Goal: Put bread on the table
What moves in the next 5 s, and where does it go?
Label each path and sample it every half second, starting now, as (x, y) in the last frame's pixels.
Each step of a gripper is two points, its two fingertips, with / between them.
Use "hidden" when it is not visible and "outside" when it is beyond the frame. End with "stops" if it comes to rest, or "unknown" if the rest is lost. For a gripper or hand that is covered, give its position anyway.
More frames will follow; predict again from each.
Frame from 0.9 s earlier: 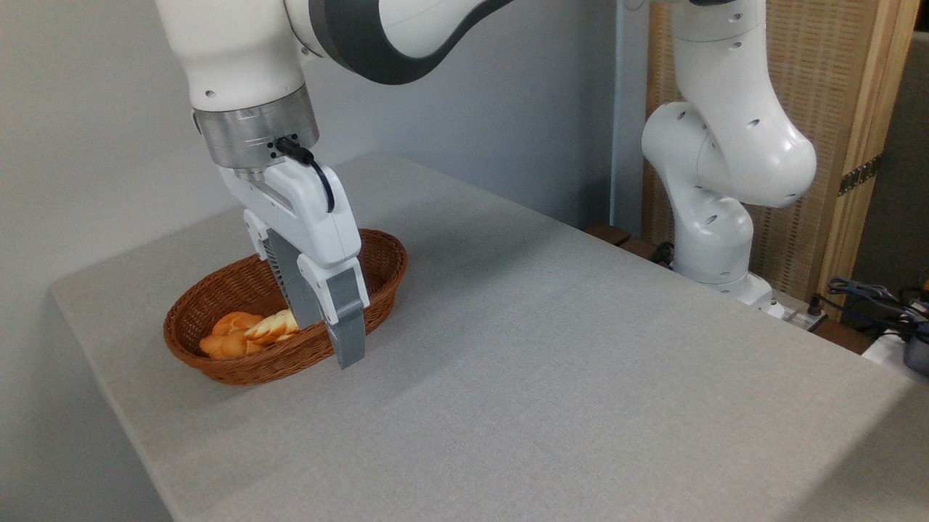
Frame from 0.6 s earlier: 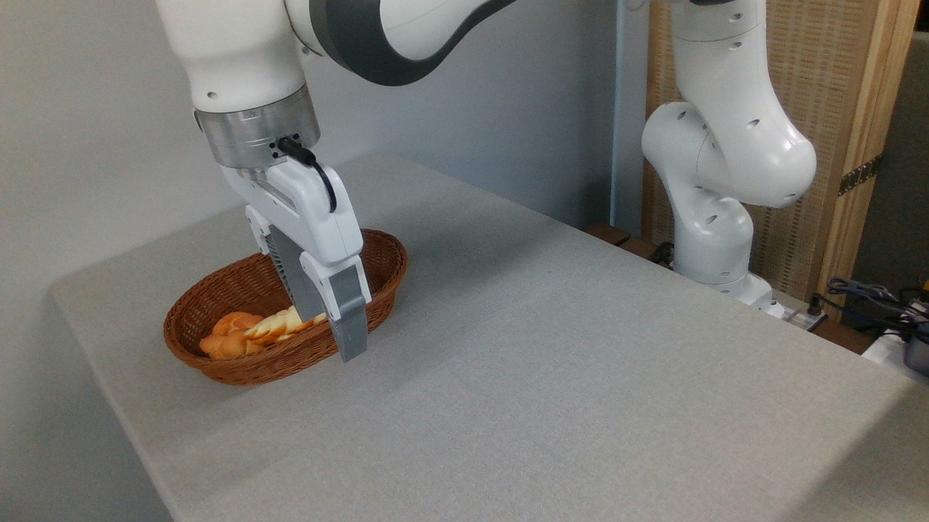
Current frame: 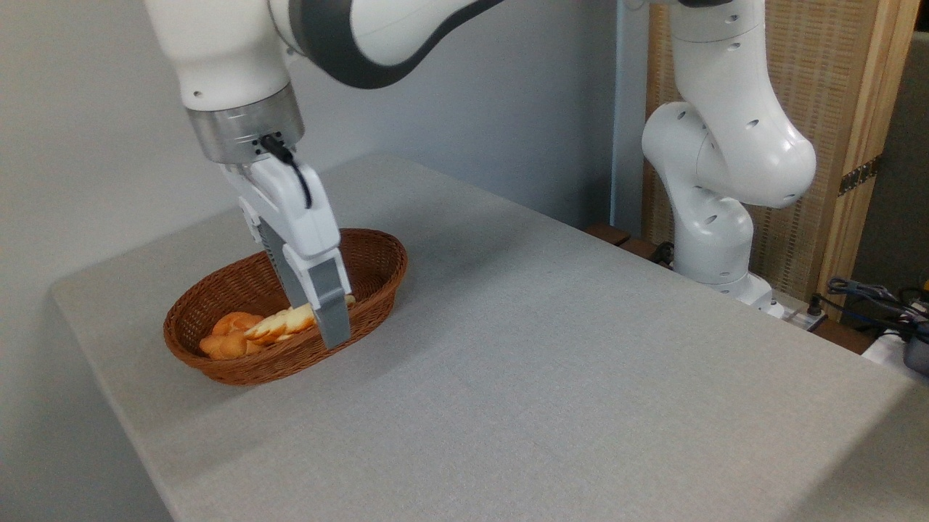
long croissant bread: (300, 320) (300, 320) (300, 320) (300, 320) (300, 320) (300, 320) (300, 319) (294, 313) (293, 306) (299, 303) (337, 324)
robot gripper: (337, 341)/(303, 304) (293, 320)/(286, 290) (295, 335)/(286, 304) (292, 336)/(285, 306) (291, 333)/(283, 302) (294, 340)/(285, 310) (292, 336)/(285, 314) (284, 321)/(281, 308) (284, 308)/(280, 297) (294, 302)/(286, 292) (329, 325)/(322, 314)

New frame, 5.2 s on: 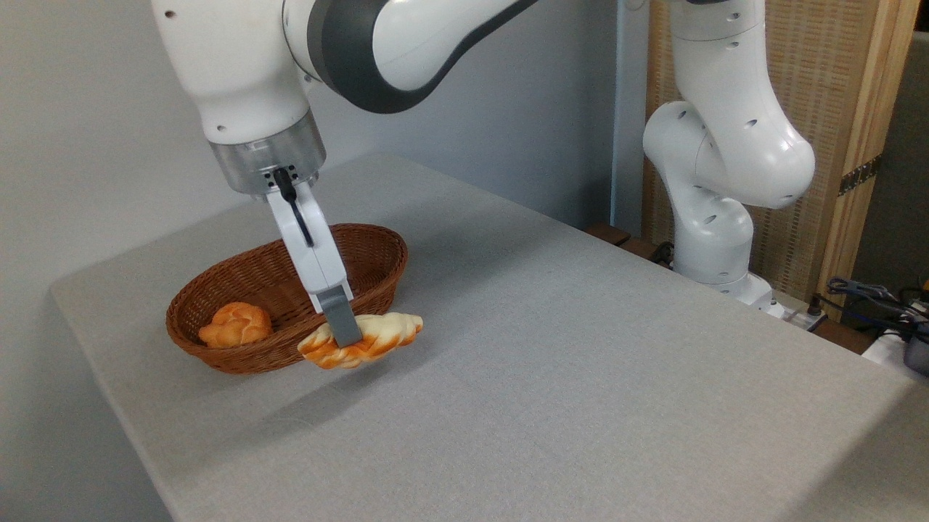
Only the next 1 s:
long croissant bread: (360, 339) (356, 454) (360, 513)
robot gripper: (350, 342)/(344, 331) (351, 357)/(340, 325) (328, 345)/(298, 307)

